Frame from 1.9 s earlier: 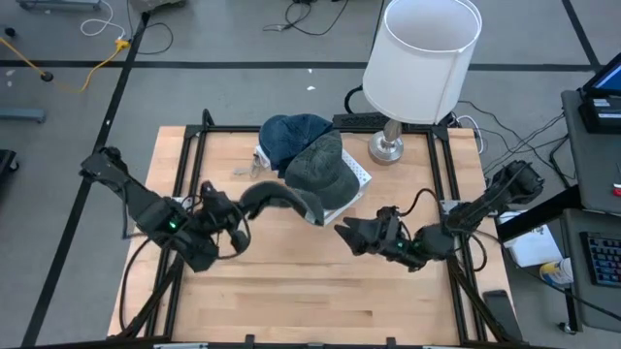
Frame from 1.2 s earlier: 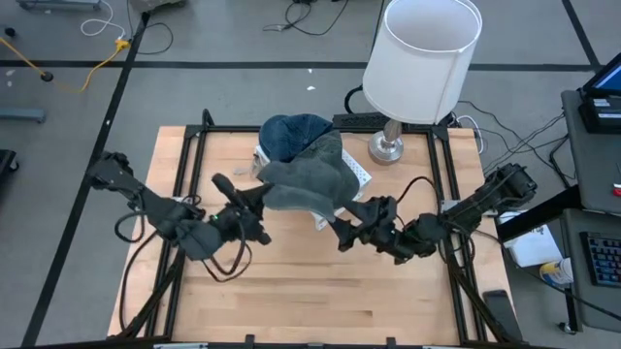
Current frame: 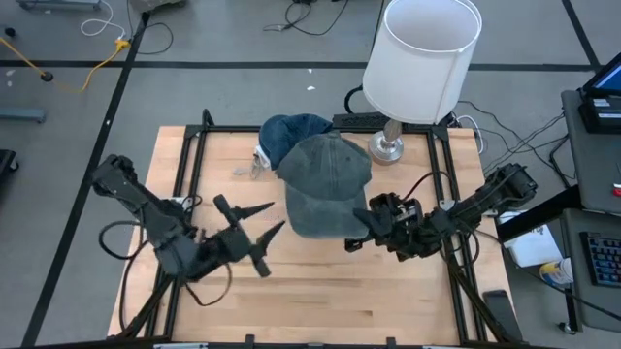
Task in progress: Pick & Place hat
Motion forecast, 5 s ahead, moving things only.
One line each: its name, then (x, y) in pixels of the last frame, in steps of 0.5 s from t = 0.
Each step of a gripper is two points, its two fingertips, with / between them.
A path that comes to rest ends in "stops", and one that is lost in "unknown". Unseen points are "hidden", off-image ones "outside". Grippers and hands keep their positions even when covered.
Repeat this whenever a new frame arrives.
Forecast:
gray-green baseball cap: (324, 184) (311, 263) (311, 284) (314, 290) (317, 293) (315, 292) (312, 299) (289, 215) (304, 175) (311, 173) (319, 171)
robot's left gripper: (276, 201)/(286, 218) (264, 229)/(263, 253) (249, 254)/(240, 269) (277, 262)/(273, 276) (294, 276)/(289, 287) (287, 289)/(287, 289) (280, 283)/(280, 283) (289, 223)/(289, 223) (306, 177)/(306, 177) (327, 175)/(327, 175) (319, 155)/(319, 156)
robot's right gripper: (353, 212)/(353, 212) (342, 273)/(341, 273) (344, 314)/(344, 314) (344, 304)/(344, 304) (344, 304)/(344, 304) (342, 302)/(342, 302) (363, 332)/(357, 329) (371, 346)/(362, 338) (374, 311)/(362, 295) (374, 294)/(364, 275) (370, 290)/(361, 272)

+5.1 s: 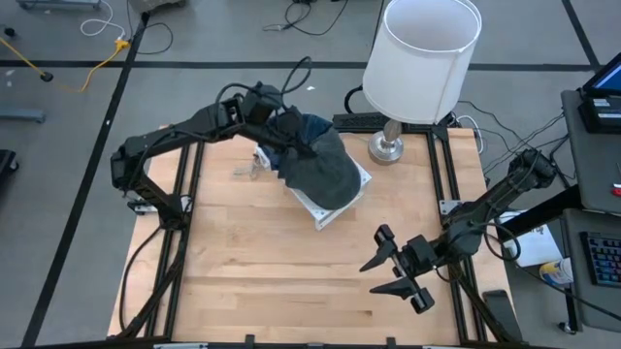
robot's left gripper: (315, 155)/(315, 155) (306, 144)/(306, 144) (309, 149)/(309, 150) (302, 135)/(307, 146) (285, 119)/(295, 136) (243, 140)/(250, 161) (241, 175)/(242, 197) (246, 191)/(243, 212) (243, 186)/(241, 207) (241, 184)/(240, 205) (237, 182)/(235, 202)
robot's right gripper: (370, 290)/(360, 271) (368, 287)/(359, 269) (366, 286)/(358, 267) (366, 286)/(358, 267) (359, 277)/(354, 257) (354, 275)/(350, 258) (370, 278)/(364, 262) (389, 263)/(382, 249) (397, 257)/(390, 244) (404, 252)/(397, 238) (403, 245)/(397, 231)

